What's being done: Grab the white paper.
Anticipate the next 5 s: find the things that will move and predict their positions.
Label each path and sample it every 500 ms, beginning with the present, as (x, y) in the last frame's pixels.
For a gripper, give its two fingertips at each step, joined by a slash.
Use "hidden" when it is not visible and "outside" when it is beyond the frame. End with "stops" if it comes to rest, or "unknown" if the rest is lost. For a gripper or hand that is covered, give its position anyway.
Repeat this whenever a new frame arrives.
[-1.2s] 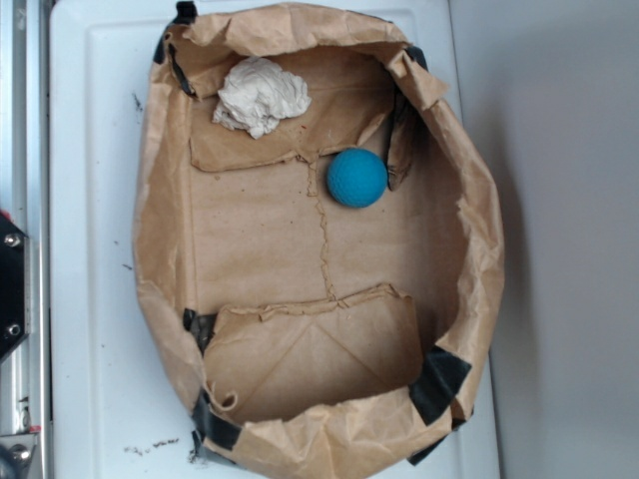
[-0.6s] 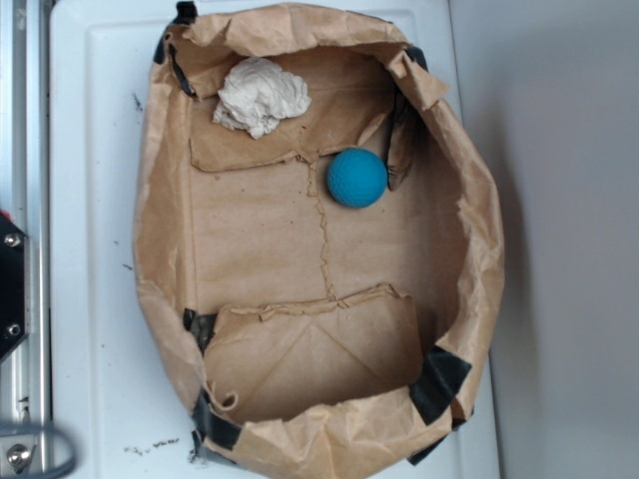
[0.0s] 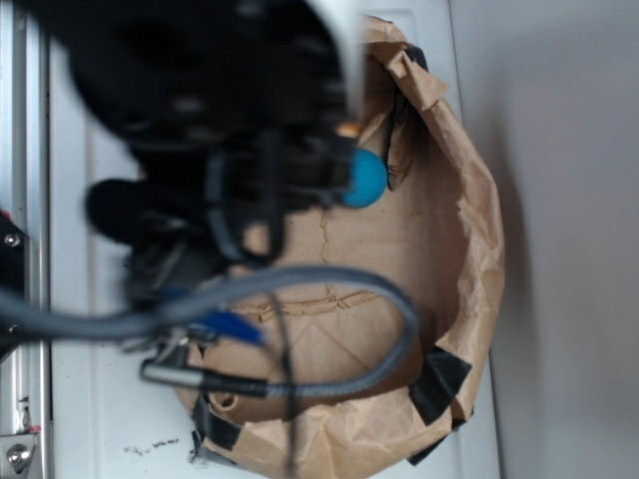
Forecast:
robot's right gripper: (230, 141)/(213, 285) (281, 134)/(247, 269) (319, 113)/(265, 216) (319, 107)/(252, 183) (307, 102)/(239, 173) (303, 92)/(240, 163) (256, 83)/(199, 153) (231, 85)/(178, 152) (204, 107)/(161, 159) (276, 78)/(210, 155) (336, 68)/(273, 145)

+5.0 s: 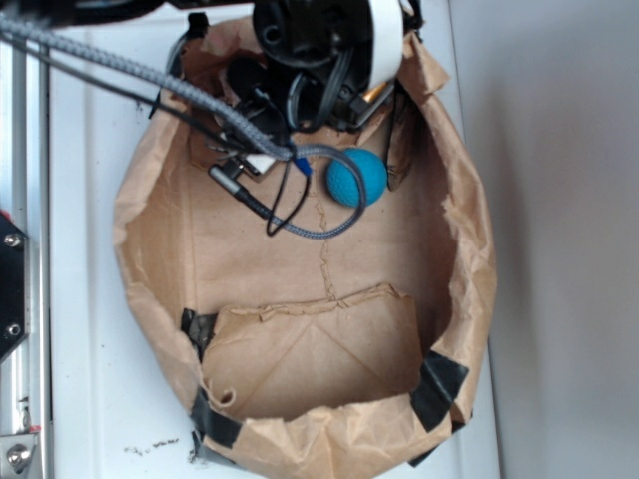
robot's right gripper: (336, 68)/(273, 145) (317, 77)/(257, 151) (290, 110)/(232, 176) (271, 124)/(213, 188) (292, 75)/(228, 146) (298, 45)/(241, 113) (296, 38)/(238, 105) (303, 62)/(240, 123) (313, 82)/(261, 135) (301, 94)/(271, 125) (299, 87)/(271, 118)

